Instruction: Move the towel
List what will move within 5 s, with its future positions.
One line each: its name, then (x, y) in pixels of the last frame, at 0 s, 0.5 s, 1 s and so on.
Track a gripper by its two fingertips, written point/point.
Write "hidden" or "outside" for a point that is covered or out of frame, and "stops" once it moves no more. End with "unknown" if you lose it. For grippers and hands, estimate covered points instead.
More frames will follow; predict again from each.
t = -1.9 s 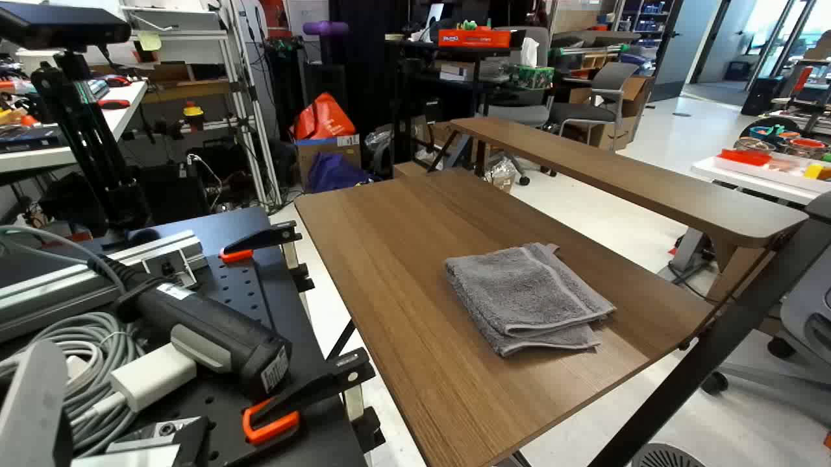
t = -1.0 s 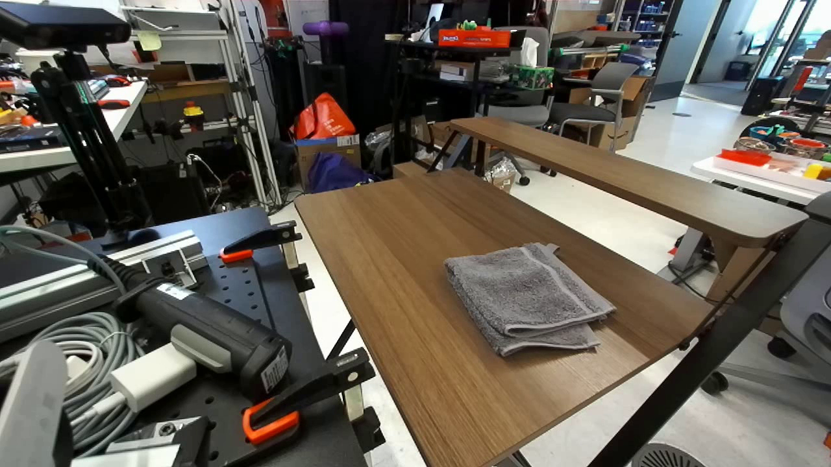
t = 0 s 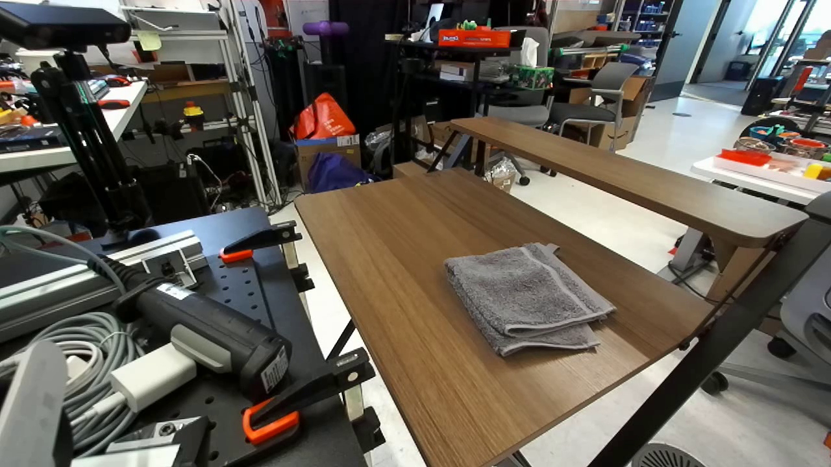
gripper: outside outside outside outside outside outside outside outside outside outside (521, 161)/(461, 119)

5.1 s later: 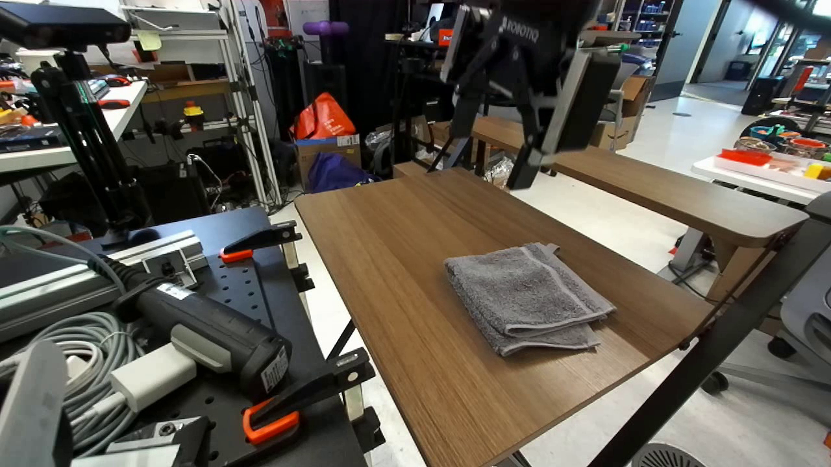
folded grey towel: (526, 297) (526, 297) (526, 297) (526, 297) (524, 295) (511, 280) (490, 258) (478, 248) stops
gripper: (516, 183)/(461, 137) (521, 290)/(480, 232) (532, 310)/(498, 256) (540, 323)/(507, 274) (541, 318)/(507, 277) (528, 296)/(494, 264) (508, 268)/(472, 244) (498, 253)/(462, 234) (507, 213)/(464, 199) (503, 221)/(460, 206) (504, 220)/(461, 205)

